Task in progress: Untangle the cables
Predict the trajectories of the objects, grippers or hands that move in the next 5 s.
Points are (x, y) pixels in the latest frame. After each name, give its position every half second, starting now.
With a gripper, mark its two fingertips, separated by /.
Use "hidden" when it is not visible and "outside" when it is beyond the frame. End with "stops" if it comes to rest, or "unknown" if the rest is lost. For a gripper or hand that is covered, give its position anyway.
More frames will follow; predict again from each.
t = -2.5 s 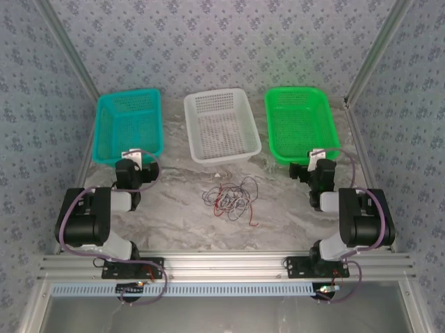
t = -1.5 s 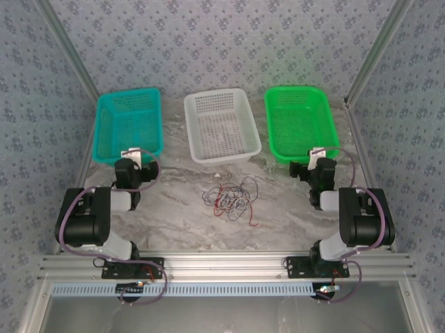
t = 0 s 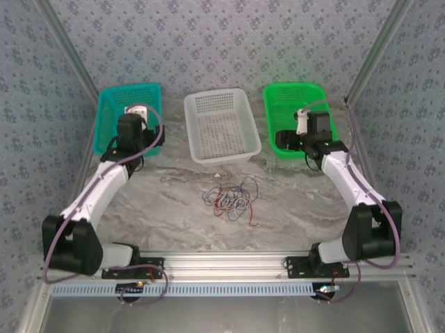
teal plastic basket: (129, 120) (129, 120) (135, 124) (146, 137) (149, 140) stops
dark purple cable: (238, 193) (238, 193) (238, 193) (238, 193) (238, 193) (238, 193) (238, 193) (241, 191) (246, 179) (248, 177) (248, 175)
robot's left gripper: (131, 128)/(157, 128) (146, 142)/(165, 141) (168, 146)/(176, 146) (182, 161)/(189, 163) (179, 165)/(196, 169) (186, 162)/(206, 169) (185, 160)/(206, 166) (185, 159)/(206, 165) (215, 152)/(232, 162) (247, 154)/(258, 165) (254, 154)/(255, 155)
robot's right gripper: (279, 137)/(298, 137) (272, 149)/(289, 151) (270, 155)/(288, 156) (265, 179)/(281, 179) (258, 197)/(271, 198) (254, 191)/(266, 189) (254, 186)/(261, 184) (261, 178)/(262, 178) (265, 156)/(266, 156) (265, 154)/(266, 154) (267, 156)/(270, 156)

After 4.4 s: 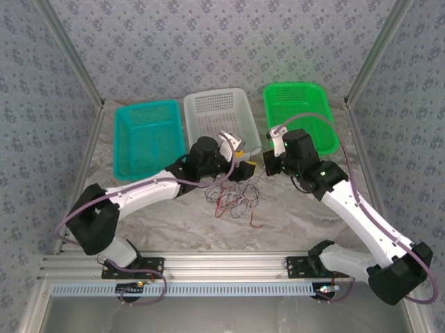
dark purple cable: (248, 178) (248, 177) (248, 167) (246, 157) (244, 141) (241, 125) (235, 110) (229, 97) (227, 94) (228, 98) (220, 96)
robot's left gripper: (243, 154)/(256, 165) (254, 155)/(256, 156) (258, 136)/(260, 137) (258, 120)/(260, 122) (258, 95)/(260, 97) (257, 53)/(260, 55) (235, 16)/(239, 19) outside outside outside (207, 1)/(212, 4)
robot's right gripper: (265, 154)/(266, 154) (268, 155)/(268, 155) (258, 163)/(277, 158) (252, 164)/(271, 162) (241, 179)/(261, 173) (235, 185)/(255, 180) (240, 194)/(259, 191) (245, 196)/(266, 194) (255, 196)/(277, 195) (258, 193)/(281, 191) (260, 190)/(279, 185)

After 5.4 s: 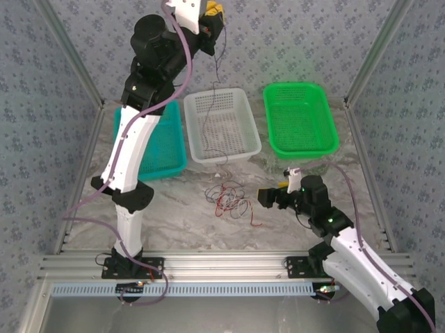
dark purple cable: (214, 94) (214, 94) (207, 92) (218, 114) (226, 131) stops
dark purple cable: (223, 192) (223, 192) (223, 192) (223, 192) (223, 192) (223, 192) (223, 192) (223, 192) (223, 192) (224, 190) (229, 181)
robot's left gripper: (213, 5)/(219, 7) outside (218, 21)/(223, 23) (221, 45)/(228, 47) (205, 75)/(220, 79) (197, 116)/(217, 120) (191, 136)/(211, 142) (192, 141)/(212, 147) (188, 144)/(209, 150) (188, 144)/(209, 151) (194, 145)/(214, 150)
robot's right gripper: (259, 190)/(278, 185) (258, 190)/(278, 186) (259, 190)/(279, 187) (257, 193)/(276, 191) (258, 193)/(277, 191) (252, 195)/(269, 192) (239, 188)/(254, 189) (232, 186)/(245, 188) (233, 188)/(243, 191) (241, 186)/(242, 187) (243, 175)/(244, 175)

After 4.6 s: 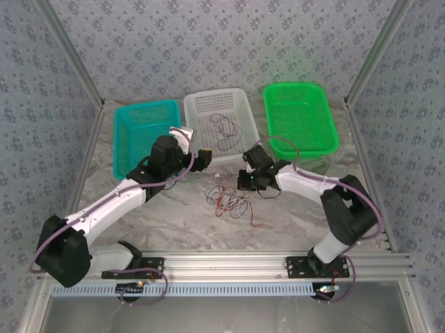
dark purple cable: (224, 190) (231, 178) (241, 166) (240, 161) (240, 155) (239, 149) (238, 128) (227, 111) (224, 126) stops
red cable: (226, 196) (229, 195) (230, 188) stops
white cable: (234, 201) (238, 200) (242, 194) (242, 194) stops
dark purple cable: (238, 206) (240, 204) (243, 198) stops
robot's left gripper: (188, 144)/(209, 150) (199, 145)/(218, 151) (224, 153)/(238, 161) (234, 151)/(244, 157) (239, 150)/(240, 151) (239, 130)/(239, 130) (237, 106)/(238, 106) (219, 89)/(221, 89) (218, 106)/(221, 106) (208, 118)/(225, 115) (215, 140)/(232, 145)
robot's right gripper: (240, 184)/(241, 184) (245, 171)/(245, 171) (252, 156)/(252, 156) (246, 159)/(247, 158) (252, 158)/(253, 157) (247, 166)/(266, 160) (241, 181)/(261, 174) (238, 188)/(258, 182) (241, 191)/(261, 186) (246, 194)/(264, 190) (246, 192)/(264, 189)

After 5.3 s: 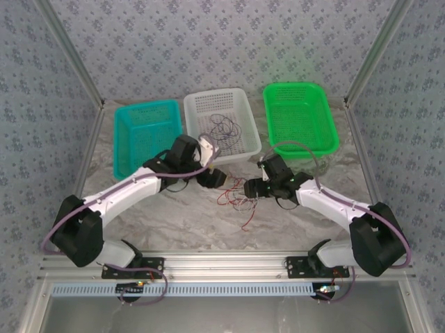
red cable: (237, 203) (237, 203) (238, 202) (240, 199) (241, 198) (239, 194) (234, 187) (232, 175) (234, 170) (241, 168) (251, 166)
dark purple cable: (243, 198) (243, 198) (243, 198) (243, 198) (244, 200) (244, 201) (244, 201) (243, 201) (244, 201) (248, 202) (253, 203)
robot's left gripper: (212, 168)/(225, 177) (219, 195)/(228, 204) (222, 196)/(225, 199) (224, 191)/(224, 191) (228, 191)/(228, 191) (228, 195)/(228, 195) (218, 177)/(218, 177) (214, 166)/(214, 166) (218, 160)/(218, 160) (225, 160)/(225, 160) (236, 159)/(236, 159)
robot's right gripper: (248, 189)/(268, 187) (249, 188)/(269, 186) (249, 187)/(268, 186) (242, 188)/(262, 185) (235, 189)/(255, 184) (248, 186)/(253, 186) (256, 189)/(260, 189) (259, 192)/(261, 192) (256, 186)/(275, 185) (263, 183)/(283, 181) (256, 177)/(276, 176)

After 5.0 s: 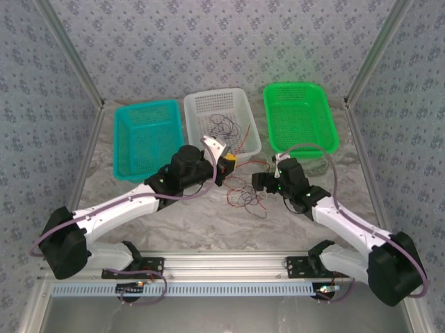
red cable: (251, 166) (250, 156) (246, 142) (242, 138) (241, 143) (236, 146) (220, 143) (199, 141) (169, 140) (154, 137) (147, 139)
white cable: (250, 194) (258, 196) (262, 199) stops
dark purple cable: (253, 203) (260, 206) (263, 210) stops
robot's left gripper: (236, 159)/(236, 159) (237, 150)/(238, 151) (221, 133)/(221, 133) (213, 130)/(214, 131) (212, 136)/(213, 137) (216, 141)/(217, 142) (214, 132)/(215, 132) (177, 124)/(177, 124) (151, 123)/(151, 123) (125, 117)/(126, 117) (127, 121)/(128, 121)
robot's right gripper: (256, 176)/(276, 176) (257, 178)/(271, 179) (264, 194)/(272, 195) (262, 188)/(282, 189) (268, 177)/(289, 177) (249, 168)/(266, 166) (245, 179)/(246, 179) (219, 206)/(219, 206) (208, 203)/(218, 190) (238, 178)/(255, 168) (250, 183)/(268, 176)

